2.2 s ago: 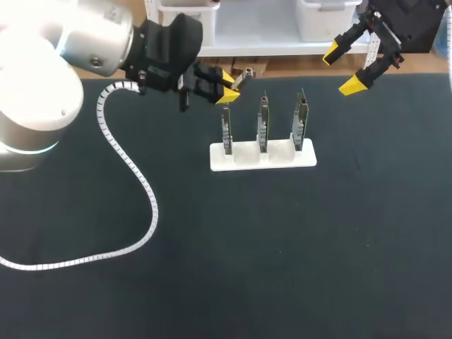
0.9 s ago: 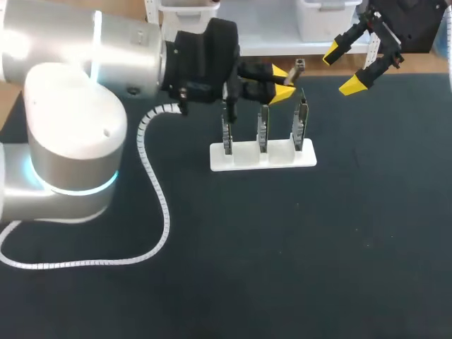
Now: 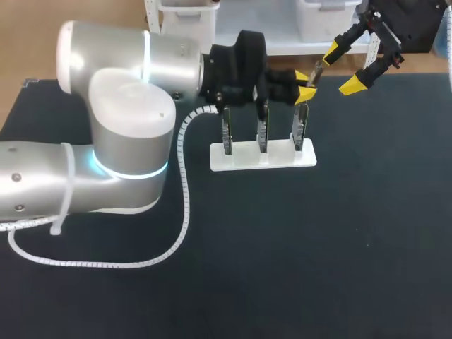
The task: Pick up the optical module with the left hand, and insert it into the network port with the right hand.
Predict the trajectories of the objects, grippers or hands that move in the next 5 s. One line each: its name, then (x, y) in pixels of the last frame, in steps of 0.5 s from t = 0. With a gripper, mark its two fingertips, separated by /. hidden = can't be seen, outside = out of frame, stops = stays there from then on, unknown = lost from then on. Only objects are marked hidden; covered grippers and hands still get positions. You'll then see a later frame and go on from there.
robot's right gripper: (341, 90)/(327, 62) (341, 90)/(326, 62) (341, 90)/(327, 62) (341, 90)/(327, 62) (341, 90)/(326, 62) (340, 83)/(325, 54) (343, 83)/(328, 53) (335, 85)/(319, 55) (324, 84)/(308, 55) stops

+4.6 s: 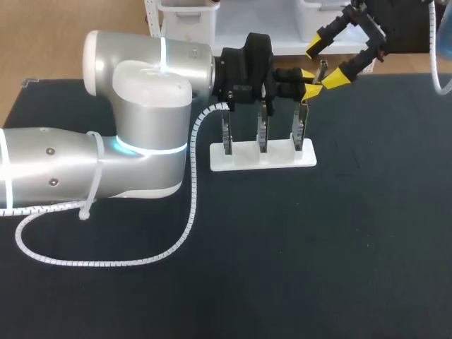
silver optical module: (320, 73) (320, 73) (320, 73) (320, 74) (320, 75) (319, 76) (319, 76) (319, 76) (319, 76) (318, 80) (316, 88)
robot's left gripper: (317, 83)/(318, 88) (317, 83)/(318, 88) (317, 83)/(318, 88) (317, 83)/(319, 88) (315, 76)/(319, 94) (313, 68)/(322, 103) (305, 59)/(314, 95) (284, 56)/(290, 92) (271, 56)/(275, 89) stops
robot's right gripper: (324, 83)/(309, 55) (326, 85)/(310, 58) (323, 80)/(312, 62) (319, 72)/(316, 67) (318, 73)/(316, 68) (319, 73)/(316, 68) (319, 73)/(316, 68) (319, 73)/(316, 68) (319, 73)/(316, 68) (319, 73)/(316, 68) (315, 90)/(313, 86)

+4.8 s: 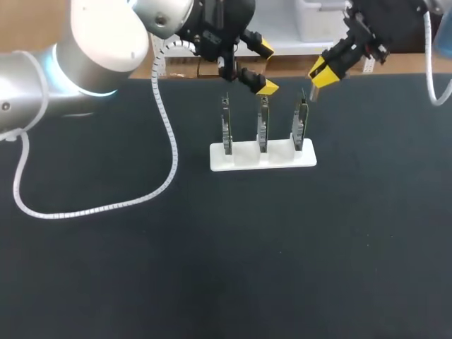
robot's right gripper: (315, 82)/(312, 78) (316, 87)/(314, 84) (313, 85)/(311, 82) (313, 90)/(310, 87) (313, 89)/(311, 86) (311, 88)/(308, 84) (307, 85)/(305, 82) (307, 86)/(304, 83) (308, 86)/(306, 83) (306, 84)/(303, 81) (304, 87)/(302, 84)

